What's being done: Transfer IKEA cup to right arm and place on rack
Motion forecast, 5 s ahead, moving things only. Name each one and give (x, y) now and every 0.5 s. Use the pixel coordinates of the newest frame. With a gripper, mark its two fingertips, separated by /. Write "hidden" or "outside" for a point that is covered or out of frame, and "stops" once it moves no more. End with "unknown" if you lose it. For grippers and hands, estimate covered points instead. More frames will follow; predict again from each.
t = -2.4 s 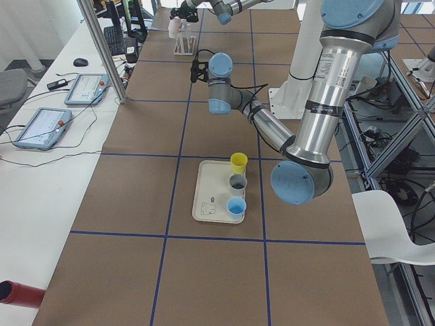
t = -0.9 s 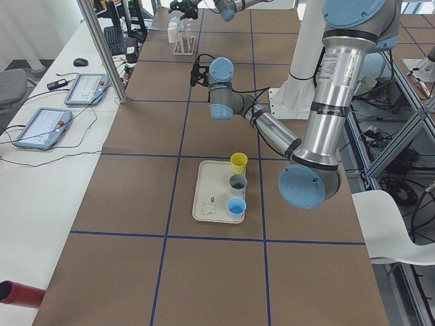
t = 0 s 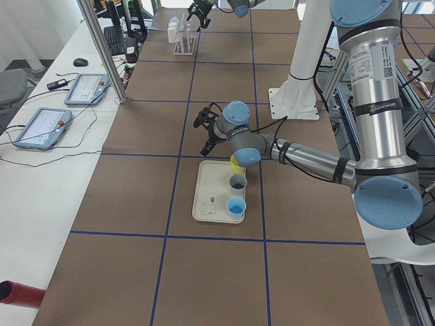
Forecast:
blue cup: (237, 208) (237, 208) (237, 208) (237, 208) (237, 208) (237, 208) (237, 206) (221, 175) (206, 144) hidden hidden
robot's left gripper: (203, 157)/(215, 142) (207, 196)/(221, 183) (218, 224)/(230, 207) (225, 225)/(237, 208) (229, 220)/(240, 203) (232, 216)/(237, 209) (236, 210)/(237, 210) (225, 200)/(226, 200) (205, 155)/(205, 154) (196, 108)/(196, 108) (211, 75)/(211, 75)
robot's right gripper: (200, 32)/(191, 22) (206, 37)/(196, 29) (206, 38)/(197, 30) (206, 38)/(197, 30) (206, 38)/(197, 30) (206, 38)/(197, 30) (206, 38)/(197, 30) (205, 39)/(196, 32) (206, 45)/(195, 38) (206, 50)/(195, 42) (211, 56)/(200, 49)

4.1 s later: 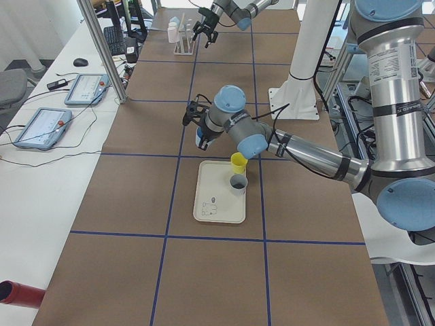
robot's left gripper: (202, 144)/(202, 144) (198, 99)/(197, 98) (216, 71)/(215, 70) (228, 59)/(228, 59) (231, 56)/(231, 55) (231, 55)/(230, 55) (229, 58)/(229, 57) stops
robot's right gripper: (206, 47)/(195, 40) (206, 51)/(195, 43) (214, 58)/(201, 51) (216, 61)/(204, 54) (218, 62)/(206, 55) (227, 64)/(212, 57) (231, 64)/(216, 58) (233, 63)/(218, 58) (235, 62)/(219, 57) stops

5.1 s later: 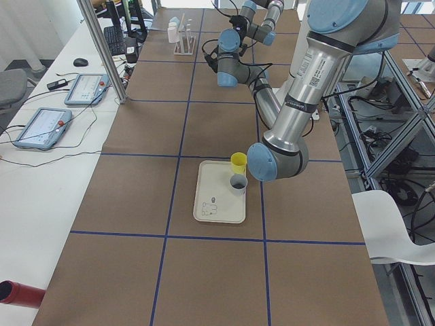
blue cup: hidden hidden hidden (199, 44) (193, 35) (186, 25) (184, 20) (185, 18) (186, 18) (187, 20) (188, 23)
robot's left gripper: (228, 60)/(227, 59) (231, 65)/(223, 52) (226, 79)/(218, 63) (220, 95)/(215, 77) stops
robot's right gripper: (233, 60)/(222, 56) (233, 59)/(223, 56) (232, 59)/(222, 55) (213, 53)/(204, 48) (198, 35)/(189, 30) (192, 22)/(183, 17) (191, 11)/(183, 8) (191, 6)/(183, 6) (192, 11)/(184, 11) (192, 13)/(185, 14) (193, 15)/(185, 16)

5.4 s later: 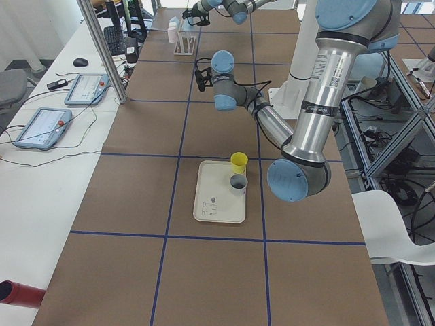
blue cup: (188, 24) (188, 25) (189, 29) (189, 34) stops
robot's left gripper: (221, 94)/(216, 77) (221, 94)/(216, 77) (221, 94)/(216, 76) (218, 95)/(214, 77) (206, 114)/(207, 96) (197, 125)/(204, 107) (197, 111)/(204, 92) (201, 90)/(210, 72) (203, 104)/(213, 87) (204, 146)/(215, 130) (212, 175)/(223, 160)
robot's right gripper: (193, 16)/(185, 17) (193, 17)/(185, 18) (194, 16)/(184, 17) (193, 19)/(181, 17) (197, 29)/(186, 20) (202, 41)/(193, 30) stops

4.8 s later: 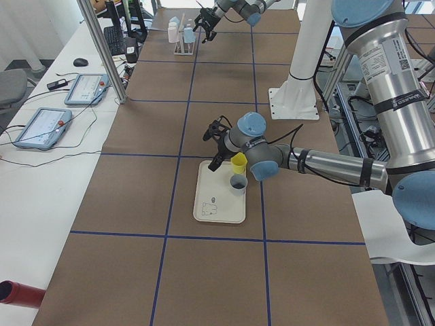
grey cup: (239, 185) (239, 185) (239, 185) (239, 185) (239, 185) (238, 184) (237, 183) (235, 182) (218, 154) (209, 124) (203, 93)
robot's left gripper: (210, 166)/(221, 151) (218, 186)/(228, 171) (232, 195)/(243, 180) (232, 193)/(242, 179) (230, 191)/(239, 177) (230, 193)/(236, 184) (232, 187)/(233, 186) (230, 185)/(230, 185) (215, 159)/(215, 158) (206, 113)/(206, 113) (205, 85)/(205, 85)
robot's right gripper: (204, 42)/(195, 31) (204, 42)/(195, 31) (204, 42)/(195, 31) (204, 42)/(195, 31) (204, 42)/(195, 31) (204, 42)/(195, 31) (204, 42)/(195, 31) (204, 42)/(195, 31) (204, 45)/(196, 34) (207, 49)/(198, 40) (212, 58)/(202, 51)

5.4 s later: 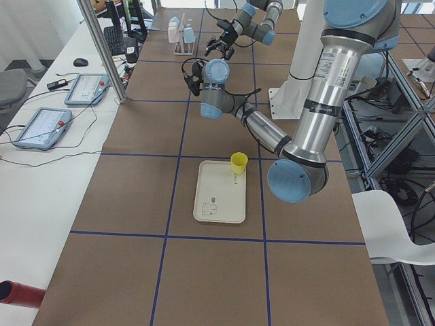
grey cup: (198, 69) (201, 66) (205, 64) (210, 61) (213, 60) (213, 60) (213, 60) (213, 60) (213, 60) hidden hidden
robot's left gripper: (205, 76)/(204, 75) (209, 72)/(209, 71) (214, 68)/(214, 67) (220, 66)/(219, 66) (221, 67)/(221, 66) (221, 68)/(221, 67) (221, 68)/(221, 67) (221, 68)/(221, 67) (221, 67)/(221, 66) (221, 67)/(220, 65) (220, 71)/(215, 60)

